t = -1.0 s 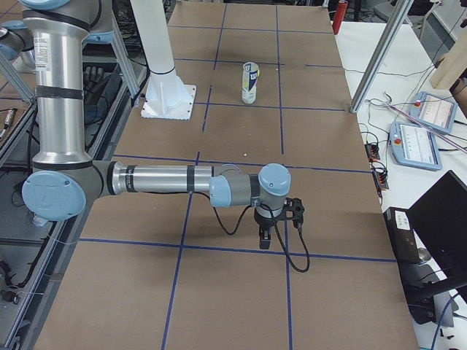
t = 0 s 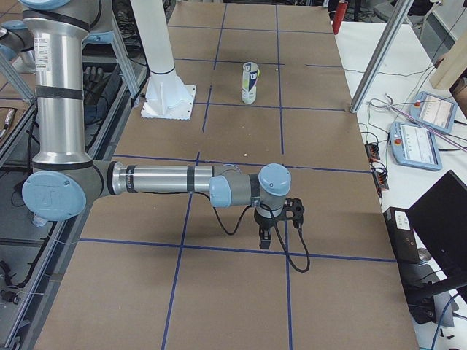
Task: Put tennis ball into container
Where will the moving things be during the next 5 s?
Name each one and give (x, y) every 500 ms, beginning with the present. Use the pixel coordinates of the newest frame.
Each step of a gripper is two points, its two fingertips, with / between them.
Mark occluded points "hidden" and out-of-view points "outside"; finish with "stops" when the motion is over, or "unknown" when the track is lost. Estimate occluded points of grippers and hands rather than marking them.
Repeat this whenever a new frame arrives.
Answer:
yellow tennis ball: (254, 71) (254, 71) (254, 71) (254, 71) (254, 71) (254, 71) (254, 71) (254, 69) (256, 57) (258, 45) (257, 46)
left gripper: outside outside (266, 30)/(266, 26) (261, 47)/(262, 43) (257, 65)/(257, 60) (255, 70)/(255, 65) (254, 72)/(255, 67) (254, 70)/(254, 67) (256, 58)/(256, 55) (258, 47)/(258, 43) (258, 48)/(258, 44)

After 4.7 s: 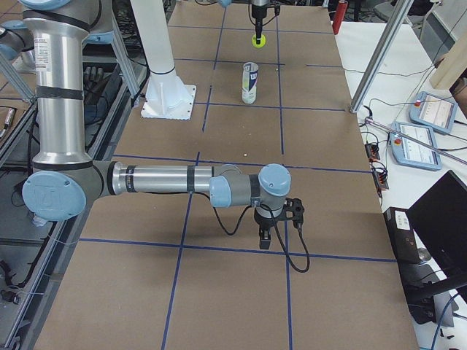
yellow tennis ball: (258, 41) (257, 48) (256, 55) (253, 61) (251, 67) stops
left gripper: (258, 43)/(258, 39) (257, 50)/(257, 46) (256, 57)/(256, 53) (255, 60)/(255, 55) (254, 60)/(255, 55) (263, 43)/(264, 39) (272, 27)/(272, 23) (279, 14)/(279, 10) outside outside outside

